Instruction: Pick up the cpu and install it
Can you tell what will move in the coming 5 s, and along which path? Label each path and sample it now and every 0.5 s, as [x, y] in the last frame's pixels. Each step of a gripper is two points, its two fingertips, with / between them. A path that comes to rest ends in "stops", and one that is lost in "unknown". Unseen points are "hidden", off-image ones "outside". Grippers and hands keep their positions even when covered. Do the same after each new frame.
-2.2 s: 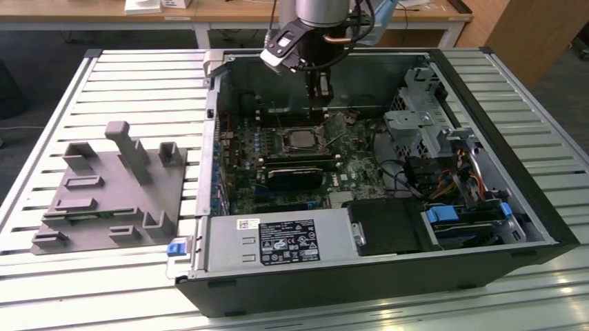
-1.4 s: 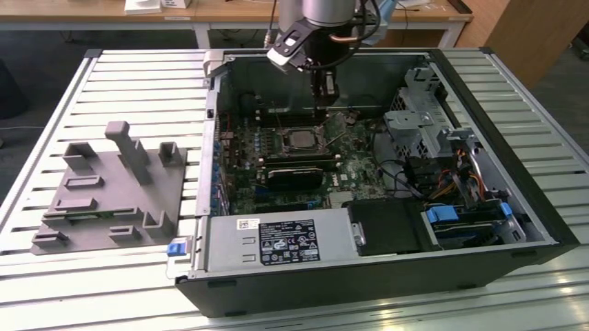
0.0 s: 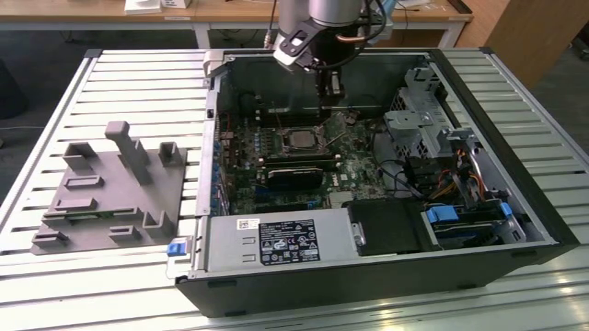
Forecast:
gripper: [324, 121]/[323, 121] [325, 121]/[325, 121] [326, 121]/[326, 121] [327, 121]/[327, 120] [328, 120]/[328, 120] [329, 119]/[329, 119] [334, 119]/[334, 118] [337, 119]/[337, 119] [341, 119]/[341, 119] [344, 120]/[344, 119] [346, 120]/[346, 120]

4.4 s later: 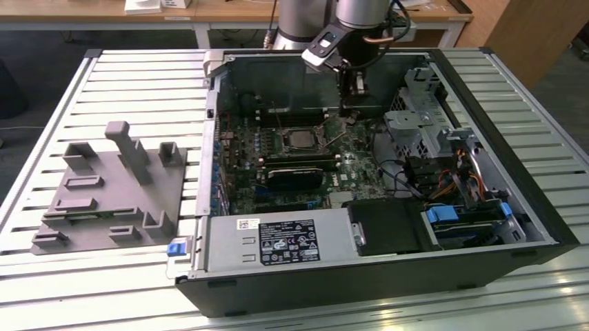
metal CPU socket retention bracket: [333, 129] [333, 129] [333, 129] [333, 129] [333, 129] [333, 128] [332, 128] [329, 126] [327, 125] [324, 124] [321, 124]
gripper: [343, 120]/[343, 119] [346, 120]/[346, 120] [349, 120]/[349, 120] [351, 120]/[351, 120] [353, 122]/[352, 121] [352, 125]/[352, 124] [348, 125]/[348, 125] [342, 125]/[342, 125] [338, 126]/[337, 125] [334, 126]/[333, 126] [328, 127]/[328, 127]

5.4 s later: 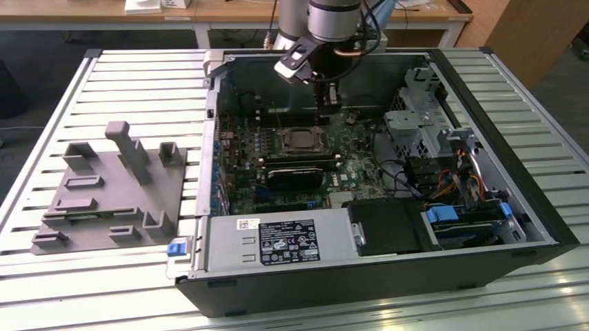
metal CPU socket retention bracket: [318, 124] [315, 125] [312, 126] [309, 128] [307, 130] [305, 132] [305, 133] stops
gripper: [323, 128]/[323, 128] [318, 130]/[318, 129] [314, 132]/[313, 132] [310, 133]/[310, 133] [305, 135]/[304, 135] [300, 137]/[300, 136] [300, 137]/[300, 137] [300, 137]/[300, 137] [298, 138]/[298, 138] [295, 139]/[295, 139] [293, 140]/[293, 140]

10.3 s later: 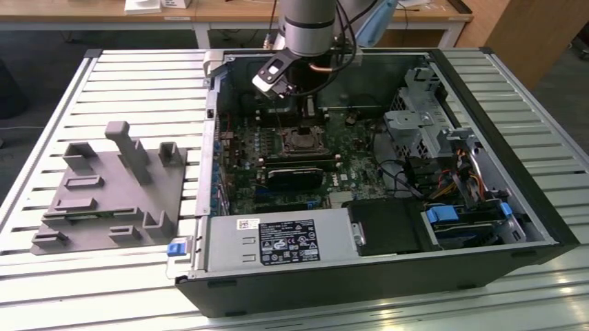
gripper: [304, 137]/[304, 137] [304, 137]/[304, 136] [304, 136]/[304, 136] [304, 136]/[304, 136] [304, 135]/[304, 135] [304, 134]/[304, 134] [304, 131]/[304, 131] [305, 126]/[305, 126] [305, 121]/[305, 121] [306, 117]/[306, 117] [306, 116]/[306, 116]

